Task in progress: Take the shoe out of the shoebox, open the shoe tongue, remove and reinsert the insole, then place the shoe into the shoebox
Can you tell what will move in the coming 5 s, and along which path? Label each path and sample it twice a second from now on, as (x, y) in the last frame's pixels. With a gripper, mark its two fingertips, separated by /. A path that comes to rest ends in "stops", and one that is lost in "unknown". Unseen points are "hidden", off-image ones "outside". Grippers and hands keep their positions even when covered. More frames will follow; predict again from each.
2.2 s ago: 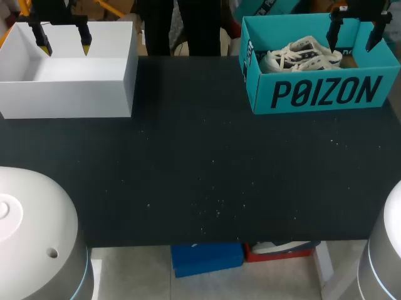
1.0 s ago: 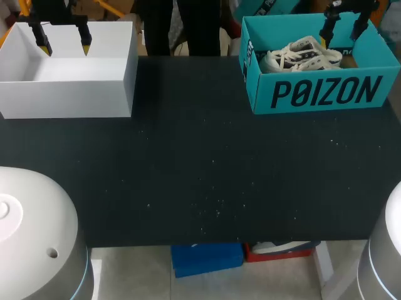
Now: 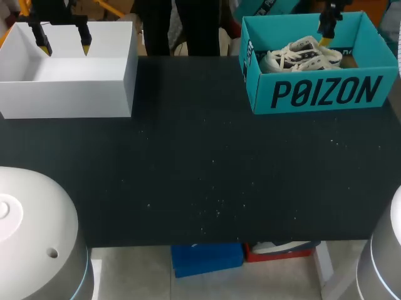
black and white canvas shoe: (316, 75) (316, 75) (316, 75) (316, 75) (317, 73) (317, 70) (318, 57) (320, 31) (269, 26) (204, 70) (183, 117)
white insole with blue underside: hidden hidden hidden hidden hidden hidden hidden (323, 29) (272, 29) (207, 73) (185, 120)
robot's right gripper: (322, 46)/(320, 35) (320, 57)/(314, 48) (322, 61)/(319, 54) (317, 67)/(315, 63) (314, 79)/(312, 75) (313, 76)/(313, 76) (323, 52)/(323, 52) (326, 22)/(326, 22) (274, 8)/(274, 8) (204, 56)/(204, 56) (184, 104)/(184, 103)

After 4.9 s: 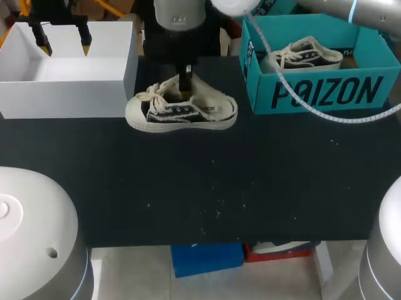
black and white canvas shoe: (182, 109) (188, 140) (196, 150) stops
white insole with blue underside: (185, 112) (190, 142) (198, 152) stops
robot's right gripper: (185, 94)/(185, 94) (191, 129)/(191, 129) (200, 144)/(200, 144) (198, 136)/(198, 127) (202, 121)/(199, 99) (220, 121)/(215, 98) (222, 121)/(216, 97) (234, 145)/(229, 121) (238, 156)/(236, 131) (235, 163)/(233, 139) (231, 166)/(229, 142)

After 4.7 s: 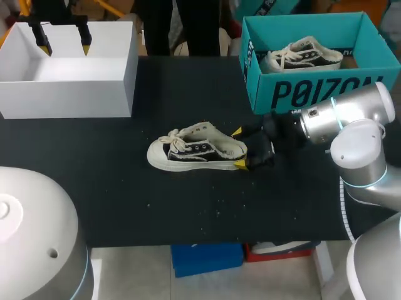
robot's left gripper: (51, 53)/(84, 53) (51, 53)/(84, 53) (51, 53)/(84, 53) (84, 63)/(117, 63) (125, 84)/(159, 87) (124, 83)/(159, 86) (157, 108)/(191, 113) (178, 124)/(210, 131) (180, 132)/(210, 141) (184, 138)/(212, 148) (193, 142)/(200, 145)

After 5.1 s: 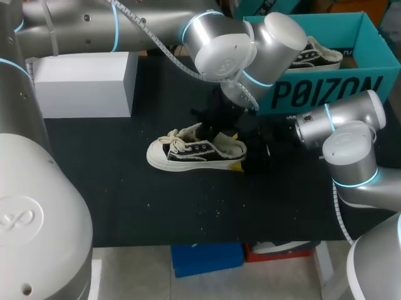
robot's left gripper: (196, 143)/(198, 145) (203, 135)/(204, 135) (182, 127)/(182, 127) (155, 130)/(166, 133) (129, 134)/(159, 140) (128, 140)/(158, 145) (148, 116)/(171, 121) (166, 115)/(166, 116) (171, 116)/(171, 116) (192, 118)/(192, 118) (184, 123)/(184, 123)

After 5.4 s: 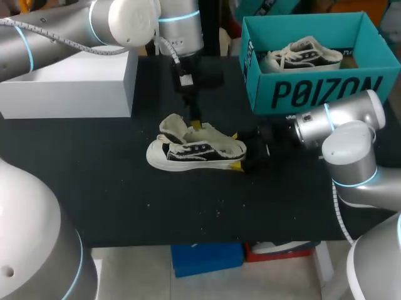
robot's left gripper: (199, 130)/(199, 130) (199, 131)/(199, 131) (204, 140)/(204, 140) (206, 154)/(206, 154) (208, 162)/(208, 162) (208, 164)/(208, 164) (208, 157)/(206, 165) (203, 153)/(203, 161) (202, 152)/(202, 163) (201, 147)/(201, 160) (199, 147)/(200, 156)

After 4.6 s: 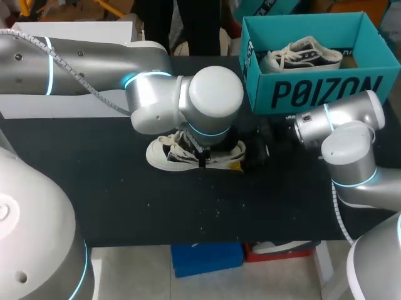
white insole with blue underside: (199, 152) (199, 152) (199, 152) (199, 152) (200, 150) (201, 149) (203, 149) (203, 149) (204, 148) (208, 145) (212, 142)
robot's left gripper: (201, 146)/(200, 159) (199, 149)/(199, 155) (200, 156)/(200, 157) (200, 156)/(200, 157) (200, 146)/(200, 147) (200, 144)/(200, 145) (208, 143)/(208, 149) (212, 137)/(210, 156) (225, 140)/(224, 151) (229, 138)/(229, 147) (231, 142)/(231, 145)

